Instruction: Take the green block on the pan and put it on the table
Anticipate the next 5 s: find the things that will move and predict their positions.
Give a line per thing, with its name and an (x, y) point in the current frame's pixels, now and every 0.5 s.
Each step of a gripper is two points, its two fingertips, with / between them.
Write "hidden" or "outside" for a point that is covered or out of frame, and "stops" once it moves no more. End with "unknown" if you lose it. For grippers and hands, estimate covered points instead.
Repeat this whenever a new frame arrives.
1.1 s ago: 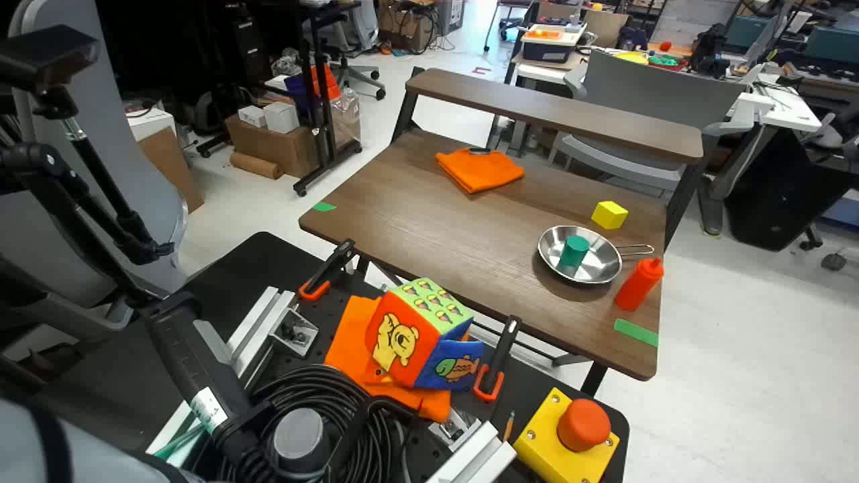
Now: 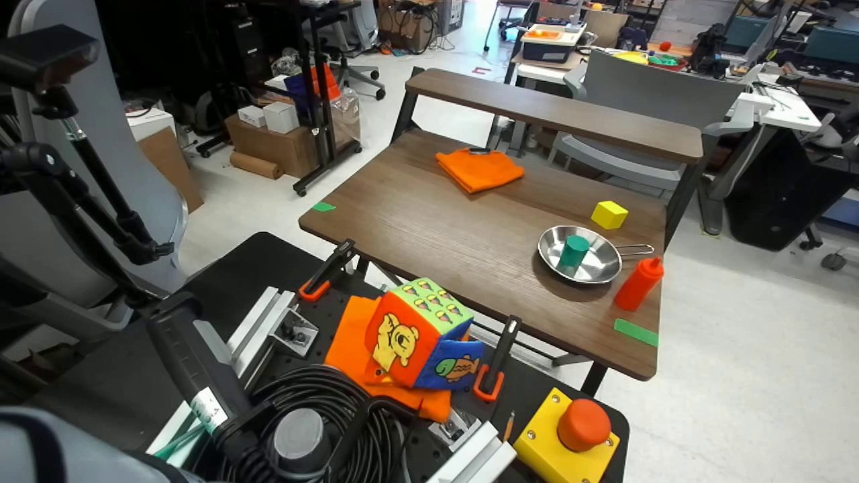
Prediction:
green cylinder block: (573, 252) (573, 252) (573, 252) (573, 252) (573, 252) (573, 252) (570, 250) (552, 236) (533, 219) (514, 241) (514, 258)
gripper: outside (552, 98)/(470, 79) (623, 181)/(552, 154) (625, 214)/(566, 189) (611, 233)/(560, 211) (598, 249)/(550, 228) (580, 257)/(554, 246) (584, 252)/(561, 244) (551, 224)/(527, 217) (520, 249)/(496, 242) (531, 283)/(507, 275)

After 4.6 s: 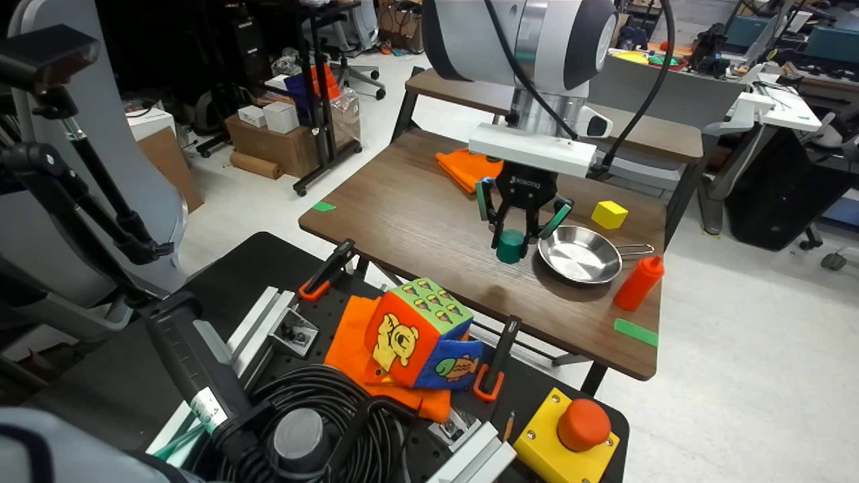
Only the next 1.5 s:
green cylinder block: (510, 247) (516, 261) (521, 274) (526, 287)
gripper: (521, 255)/(497, 248) (533, 290)/(509, 281) (544, 300)/(506, 285) (549, 302)/(488, 267)

